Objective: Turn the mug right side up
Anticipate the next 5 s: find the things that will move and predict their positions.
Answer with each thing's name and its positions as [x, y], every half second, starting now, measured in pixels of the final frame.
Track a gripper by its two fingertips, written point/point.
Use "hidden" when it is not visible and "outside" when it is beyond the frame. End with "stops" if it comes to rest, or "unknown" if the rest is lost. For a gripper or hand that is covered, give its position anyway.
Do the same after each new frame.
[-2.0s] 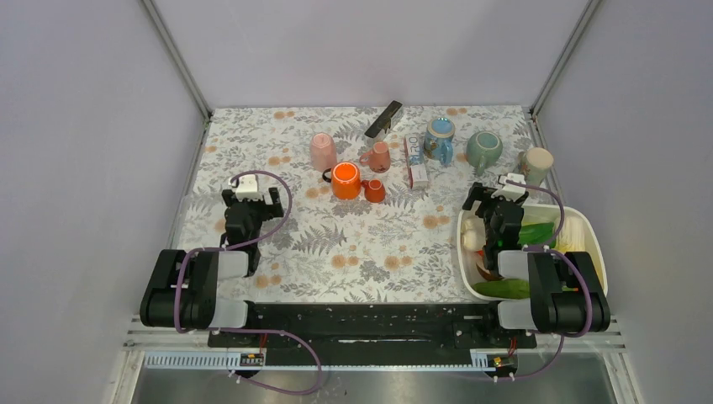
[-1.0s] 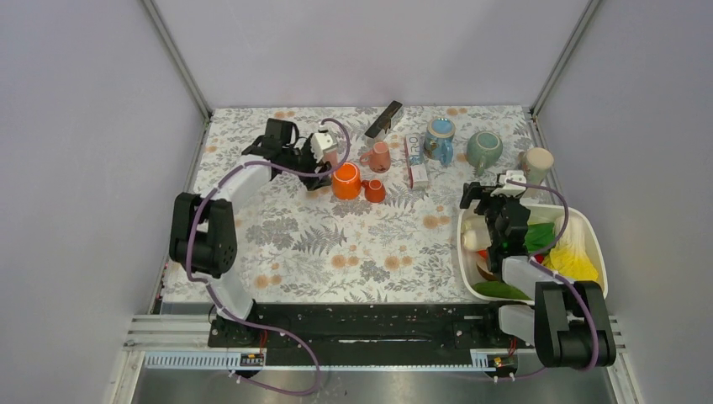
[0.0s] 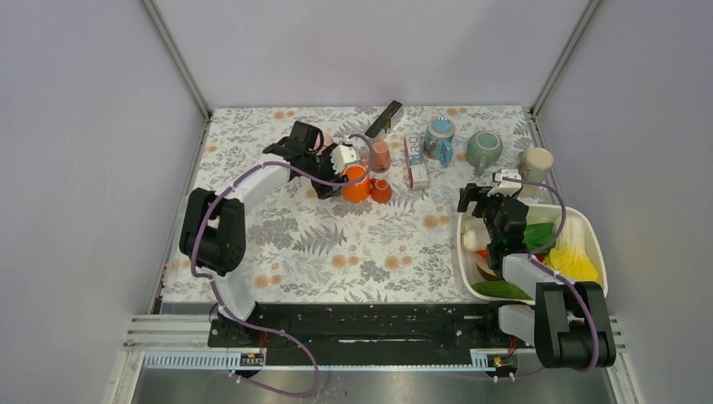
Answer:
large orange mug: [354, 184] [355, 184] [358, 183] [357, 182] [367, 193] [374, 198] [382, 193] [380, 203] [373, 207] [357, 204] [270, 191]
robot's left gripper: [335, 175]/[341, 194] [335, 178]/[338, 188] [338, 186]/[340, 189] [339, 197]/[341, 198] [351, 214]/[352, 215] [357, 219]/[358, 220] [334, 197]/[350, 213] [358, 179]/[375, 211] [365, 175]/[375, 190] [362, 187]/[363, 188] [259, 177]/[261, 178]
robot's right gripper: [461, 188]/[492, 188] [461, 188]/[492, 188] [460, 188]/[491, 188] [392, 213]/[417, 193] [388, 212]/[413, 191] [375, 198]/[382, 189] [397, 191]/[399, 190] [392, 212]/[394, 212] [383, 208]/[384, 209] [374, 206]/[389, 209] [372, 201]/[398, 202]

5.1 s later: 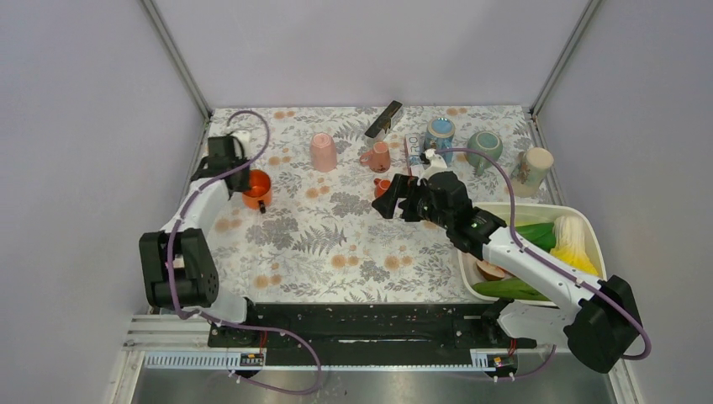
large orange mug: [257, 189] [203, 199] [199, 206] [195, 202] [196, 203] [196, 203] stops
small orange cup: [383, 191] [383, 191] [383, 191] [383, 191] [383, 191] [383, 191] [384, 192] [384, 192] [380, 196] [369, 184] [365, 162]
robot's left gripper: [243, 183]/[244, 183] [186, 205]/[188, 204] [182, 216]/[183, 214] [179, 215]/[183, 209] [174, 221]/[192, 197] [194, 206]/[222, 189] [215, 197]/[244, 188] [223, 193]/[253, 186] [234, 189]/[264, 187] [304, 172]/[321, 186] [343, 176]/[355, 201]
robot's right gripper: [373, 203]/[399, 204] [374, 208]/[401, 208] [378, 206]/[404, 206] [381, 208]/[408, 208] [384, 209]/[412, 208] [371, 187]/[401, 179] [376, 199]/[397, 180] [378, 201]/[395, 181] [380, 207]/[391, 194] [353, 171]/[366, 165] [359, 164]/[366, 162]

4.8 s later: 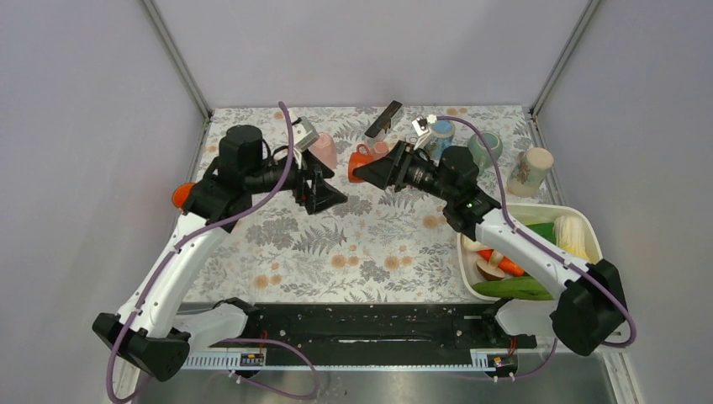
small orange cup: [361, 165] [371, 156] [370, 157] [363, 158] [362, 155] [355, 156] hidden hidden [234, 195] stops
robot's left gripper: [335, 174]/[347, 196] [346, 170]/[357, 199] [357, 164]/[365, 195] [357, 166]/[363, 188] [357, 163]/[363, 191] [367, 163]/[369, 168] [326, 181]/[329, 185] [255, 195]/[258, 197] [241, 203]/[244, 205] [236, 200]/[246, 207] [231, 179]/[254, 195]
robot's right gripper: [354, 170]/[363, 170] [363, 162]/[369, 159] [361, 163]/[366, 161] [356, 161]/[361, 161] [355, 161]/[360, 160] [354, 154]/[354, 156] [355, 168]/[369, 172] [362, 191]/[385, 190] [365, 200]/[390, 198] [365, 202]/[391, 198] [363, 164]/[386, 144]

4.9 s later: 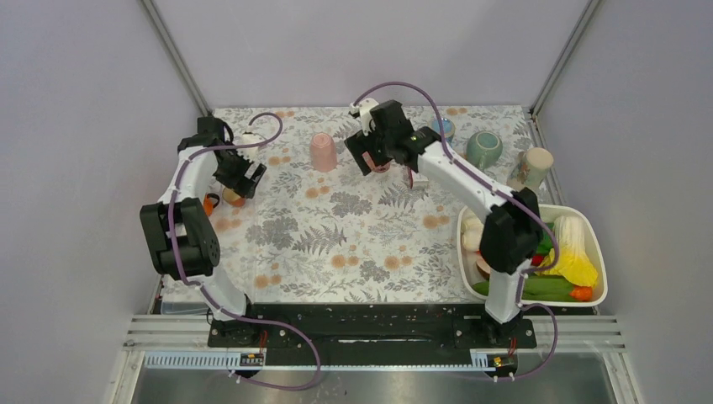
salmon patterned mug: [378, 157] [378, 157] [377, 159] [376, 167] [365, 158] [369, 180] [375, 181] [372, 181] [368, 183] [340, 180] hidden
robot's left gripper: [231, 181]/[253, 196] [241, 188]/[264, 202] [246, 183]/[269, 199] [258, 184]/[281, 201] [294, 182]/[309, 209] [332, 190]/[342, 222] [351, 195]/[357, 226] [356, 181]/[361, 218] [368, 200]/[368, 202] [341, 188]/[343, 192] [248, 222]/[251, 223]
robot's right gripper: [361, 165]/[385, 147] [373, 165]/[385, 142] [375, 174]/[384, 153] [377, 176]/[385, 160] [361, 157]/[378, 155] [365, 191]/[372, 196] [375, 182]/[378, 187] [370, 184]/[372, 187] [368, 188]/[367, 189] [369, 186]/[378, 191] [371, 197]/[392, 200]

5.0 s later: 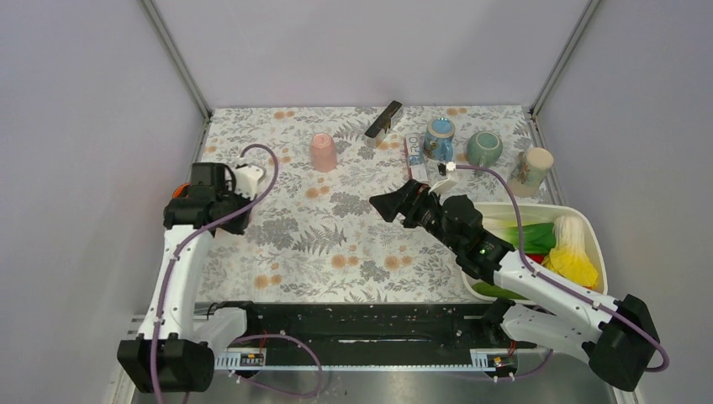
salmon patterned mug: hidden [202, 238] [197, 231] [190, 226] [189, 225] [189, 225] [189, 225] [189, 225] [189, 225] hidden [187, 225]
blue butterfly mug: [439, 140] [439, 140] [439, 140] [439, 140] [439, 140] [439, 140] [439, 140] [438, 137] [435, 122] [380, 151] [360, 153]
robot's left gripper: [243, 222]/[247, 224] [204, 247]/[207, 249] [191, 247]/[192, 251] [184, 237]/[184, 240] [186, 227]/[186, 248] [180, 206]/[184, 236] [204, 197]/[223, 221] [222, 203]/[245, 222] [250, 185]/[273, 205] [302, 156]/[322, 187] [302, 153]/[320, 189]
robot's right gripper: [371, 198]/[392, 201] [372, 204]/[395, 204] [371, 206]/[394, 206] [370, 205]/[394, 205] [368, 205]/[393, 204] [388, 156]/[421, 152] [435, 145]/[460, 140] [443, 147]/[449, 145] [438, 137]/[444, 138] [386, 156]/[391, 159] [367, 162]/[369, 166]

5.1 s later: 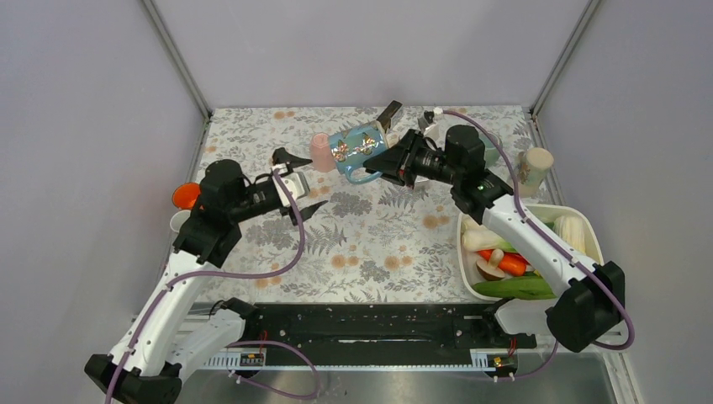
blue butterfly mug: [359, 151] [343, 155] [332, 162] [323, 175] [285, 203] [245, 205] [233, 215] stops
robot's left gripper: [313, 161]/[328, 199] [327, 160]/[338, 195] [333, 174]/[334, 177] [319, 192]/[321, 195] [280, 219]/[282, 221] [241, 215]/[243, 216] [241, 218]/[244, 219] [234, 207]/[250, 212] [230, 196]/[256, 206] [231, 189]/[258, 199] [231, 185]/[257, 195]
robot's right gripper: [364, 163]/[366, 167] [349, 167]/[350, 172] [341, 170]/[341, 176] [327, 173]/[333, 195] [326, 189]/[334, 211] [328, 193]/[338, 211] [334, 195]/[348, 209] [363, 170]/[387, 177] [461, 145]/[492, 147] [475, 167]/[497, 168] [481, 165]/[488, 165]

